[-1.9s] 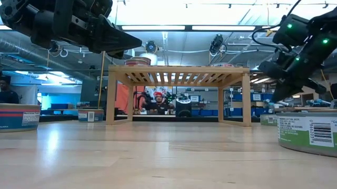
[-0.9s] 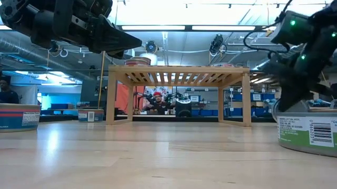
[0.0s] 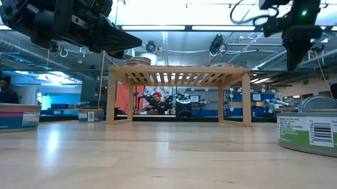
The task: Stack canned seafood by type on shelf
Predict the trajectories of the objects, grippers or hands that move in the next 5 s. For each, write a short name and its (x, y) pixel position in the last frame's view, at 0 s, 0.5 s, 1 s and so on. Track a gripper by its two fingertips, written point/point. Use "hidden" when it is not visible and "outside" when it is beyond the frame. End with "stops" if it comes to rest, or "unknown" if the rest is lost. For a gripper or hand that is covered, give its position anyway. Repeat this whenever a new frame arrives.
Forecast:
green-label tuna can: (319, 111) (319, 111) (319, 111) (319, 111) (319, 111) (319, 111) (320, 110) (306, 113) (285, 119) stops
robot's right gripper: (291, 71)/(290, 70) (311, 85)/(301, 83) (311, 87)/(300, 85) (325, 95)/(312, 93) (321, 99)/(310, 98) (321, 101)/(314, 101) (319, 101)/(314, 101) (314, 91)/(310, 91) (284, 93)/(284, 93) (278, 97)/(279, 97) (296, 118)/(296, 118)

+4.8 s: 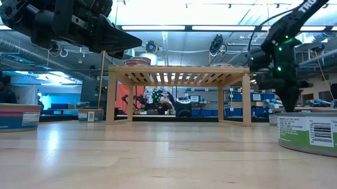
green-label tuna can: (285, 119) hidden hidden (253, 123) (238, 123) (234, 123) (234, 123) (233, 123) (231, 123) (229, 123) (226, 118)
robot's left gripper: (140, 41)/(140, 41) (140, 41)/(140, 41) (140, 41)/(140, 41) (140, 41)/(140, 41) (141, 41)/(140, 41) (156, 51)/(155, 51) (191, 81)/(191, 81) (203, 109)/(204, 109) (208, 112)/(209, 112) (212, 122)/(212, 122) (213, 124)/(214, 124)
robot's right gripper: (290, 113)/(290, 113) (304, 118)/(304, 118) (314, 119)/(315, 119) (278, 116)/(279, 116) (247, 77)/(247, 82) (265, 93)/(266, 97) (270, 109)/(269, 109) (261, 133)/(260, 133) (254, 130)/(254, 130) (249, 129)/(248, 129) (244, 123)/(244, 122)

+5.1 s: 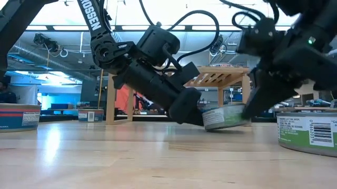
green-label tuna can: (226, 117) (224, 111) (224, 108) (220, 107) (215, 109) (211, 109) (207, 109) (203, 109) (199, 109) (203, 109) (206, 109)
robot's left gripper: (213, 126)/(213, 126) (212, 130)/(212, 130) (212, 130)/(212, 130) (205, 127)/(205, 127) (199, 128)/(199, 128) (191, 130)/(191, 131) (181, 130)/(181, 130) (172, 131)/(172, 131) (147, 127)/(147, 128) (149, 121)/(149, 122) (149, 122)/(149, 122)
robot's right gripper: (240, 117)/(240, 116) (231, 103)/(231, 103) (227, 93)/(227, 92) (225, 87)/(225, 86) (228, 89)/(228, 89) (228, 89)/(228, 89) (228, 88)/(228, 89) (227, 86)/(227, 89) (221, 80)/(222, 84) (213, 73)/(217, 78) (210, 84)/(217, 86)

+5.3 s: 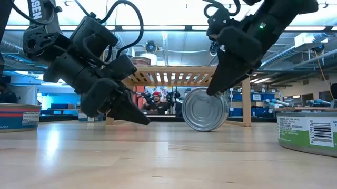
green-label tuna can: (205, 109) (201, 109) (198, 109) (199, 109) (197, 109) (199, 75) (201, 33) (210, 34) (213, 52) (213, 61) (214, 63)
robot's right gripper: (208, 93)/(215, 94) (207, 93)/(213, 94) (204, 91)/(209, 93) (202, 95)/(207, 96) (202, 94)/(205, 95) (197, 82)/(199, 83) (203, 18)/(202, 17) (210, 30)/(209, 24) (210, 54)/(208, 49) (213, 63)/(212, 58) (214, 65)/(211, 57)

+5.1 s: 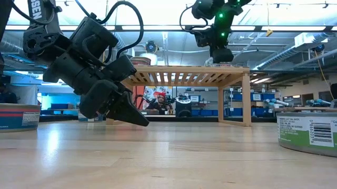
robot's left gripper: (147, 124)/(147, 124) (147, 124)/(147, 124) (147, 124)/(147, 125) (147, 125)/(147, 125) (147, 125)/(147, 125) (146, 126)/(146, 126) (146, 126)/(146, 126) (144, 108)/(144, 108) (131, 99)/(131, 98) (113, 108)/(113, 108) (79, 99)/(78, 99)
robot's right gripper: (214, 65)/(211, 57) (214, 65)/(211, 56) (212, 61)/(211, 53) (211, 60)/(211, 55) (205, 44)/(205, 44) (188, 36)/(188, 36) (187, 41)/(187, 41) (208, 52)/(207, 52) (233, 52)/(233, 52) (275, 78)/(274, 78) (271, 81)/(270, 82)

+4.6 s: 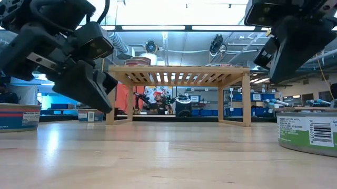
blue-label salmon can: (11, 118) (11, 118) (10, 118) (10, 118) (12, 118) (25, 119) (37, 120) (37, 120) (37, 120) (37, 120) (34, 120)
robot's left gripper: (108, 110)/(107, 110) (59, 96)/(58, 96) outside (32, 101)/(31, 101) (25, 91)/(25, 91) (38, 106)/(37, 106) (74, 83)/(74, 83) (69, 91)/(66, 89) (69, 95)/(65, 91) (52, 110)/(45, 107) (52, 110)/(45, 108)
robot's right gripper: (276, 81)/(275, 82) (269, 80)/(268, 80) (259, 79)/(258, 79) (254, 77)/(253, 77) (251, 76)/(250, 76) (251, 77)/(251, 78) (247, 76)/(247, 76) (240, 67)/(239, 68) (231, 64)/(230, 65) stops

